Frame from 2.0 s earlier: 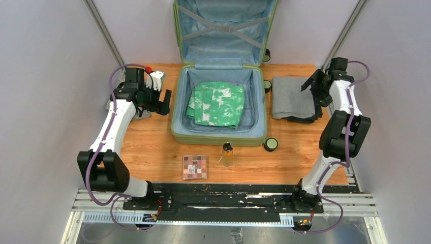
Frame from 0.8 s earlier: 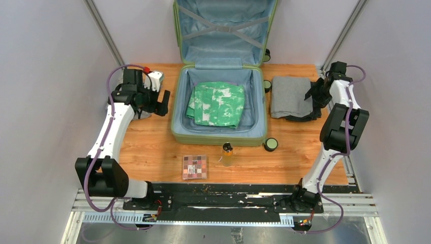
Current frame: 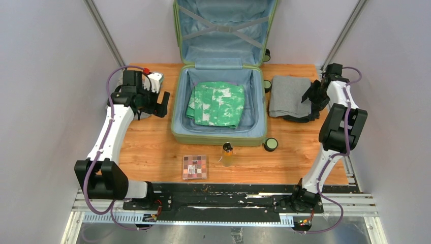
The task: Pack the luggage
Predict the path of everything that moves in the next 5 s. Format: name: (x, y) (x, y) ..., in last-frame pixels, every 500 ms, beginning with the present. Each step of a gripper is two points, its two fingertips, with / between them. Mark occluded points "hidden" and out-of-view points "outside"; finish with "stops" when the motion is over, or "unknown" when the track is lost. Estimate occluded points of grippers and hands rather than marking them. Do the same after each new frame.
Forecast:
folded grey garment: (290, 97) (290, 97) (289, 97) (289, 96) (289, 97) (290, 97) (290, 96) (288, 89) (256, 74) (220, 61) (203, 72)
robot's right gripper: (302, 102)/(311, 109) (298, 104)/(310, 111) (295, 101)/(307, 108) (293, 100)/(305, 106) (296, 109)/(305, 117) (299, 110)/(303, 116) (300, 107)/(300, 107) (300, 81)/(301, 81) (265, 42)/(265, 42) (222, 39)/(222, 39) (202, 55)/(203, 56)

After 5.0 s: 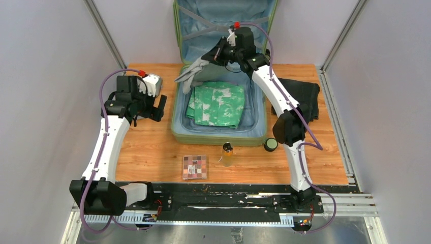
folded grey garment: (201, 73) (205, 94) (208, 102) (210, 103) stops
robot's right gripper: (202, 58)/(203, 58) (213, 88)/(213, 88) (219, 109)/(226, 111) (227, 101)/(241, 104) (229, 94)/(240, 98) (229, 91)/(231, 91) (225, 86)/(227, 87) (221, 69)/(233, 71) (204, 103)/(213, 105) (212, 89)/(226, 93) (300, 82)/(314, 95)

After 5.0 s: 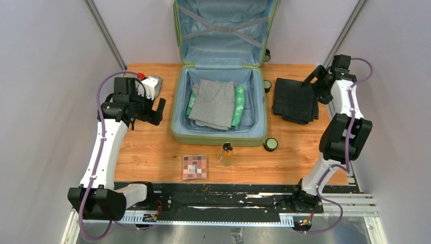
folded black jeans: (296, 100) (296, 100) (296, 100) (296, 80) (296, 60) (259, 59) (205, 72) (204, 83) (199, 82) (208, 99) (210, 100)
robot's right gripper: (303, 86)/(316, 99) (305, 99)/(318, 111) (304, 104)/(314, 113) (303, 103)/(303, 104) (308, 67)/(309, 68) (257, 47)/(257, 47) (208, 67)/(208, 67) (206, 79)/(207, 79) (197, 73)/(197, 73) (223, 100)/(223, 100) (226, 102)/(228, 103)

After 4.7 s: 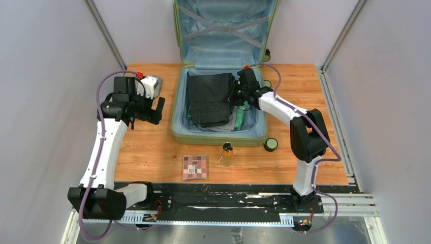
amber bottle with black cap: (228, 154) (228, 154) (228, 154) (228, 154) (228, 154) (228, 154) (228, 154) (228, 154) hidden (230, 148) (244, 103)
robot's right gripper: (226, 101)/(226, 101) (222, 101)/(235, 106) (198, 72)/(207, 75) (193, 84)/(202, 89) (202, 91)/(211, 95) (205, 103)/(215, 110) (226, 119)/(241, 114) (227, 158)/(240, 146) (222, 159)/(235, 148) (226, 151)/(234, 145) (241, 97)/(250, 96)

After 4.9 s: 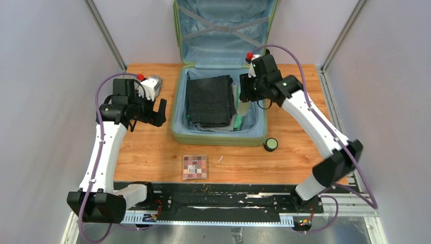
eyeshadow palette: (195, 167) (195, 167) (195, 167) (195, 167) (195, 167) (192, 168) (184, 171) (176, 175) (175, 175) (176, 175) (178, 177)
robot's left gripper: (147, 112)/(165, 119) (148, 112)/(166, 119) (148, 113)/(166, 121) (146, 113)/(165, 121) (148, 118)/(165, 128) (148, 129)/(164, 140) (147, 127)/(163, 138) (149, 136)/(162, 151) (151, 148)/(157, 166) (160, 148)/(162, 166) (167, 150)/(166, 168)
robot's right gripper: (241, 98)/(250, 96) (245, 99)/(253, 98) (243, 95)/(253, 94) (240, 81)/(259, 81) (213, 157)/(229, 154) (197, 163)/(210, 165) (194, 167)/(207, 170) (197, 185)/(213, 183) (184, 184)/(199, 180) (195, 186)/(209, 190) (194, 182)/(208, 189)

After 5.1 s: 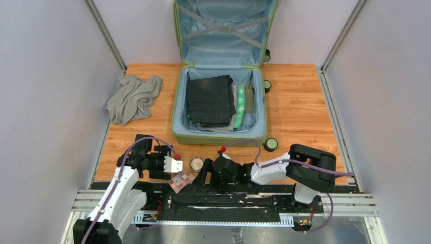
eyeshadow palette: (179, 178) (180, 178) (182, 179) (181, 177) (186, 173) (201, 159) (216, 146) (231, 132) (241, 123) stops
robot's left gripper: (166, 153)/(165, 171) (169, 157)/(164, 174) (175, 156)/(170, 173) (175, 155)/(171, 171) (173, 157)/(170, 173) (164, 130)/(169, 151) (163, 129)/(172, 147) (164, 130)/(173, 149) stops
robot's right gripper: (193, 182)/(206, 188) (188, 180)/(201, 187) (177, 179)/(189, 186) (176, 175)/(183, 181) (182, 175)/(183, 175) (183, 169)/(184, 169) (235, 117)/(237, 118) (236, 119)/(245, 120) (238, 108)/(256, 107) (233, 122)/(250, 121) (228, 113)/(245, 112)

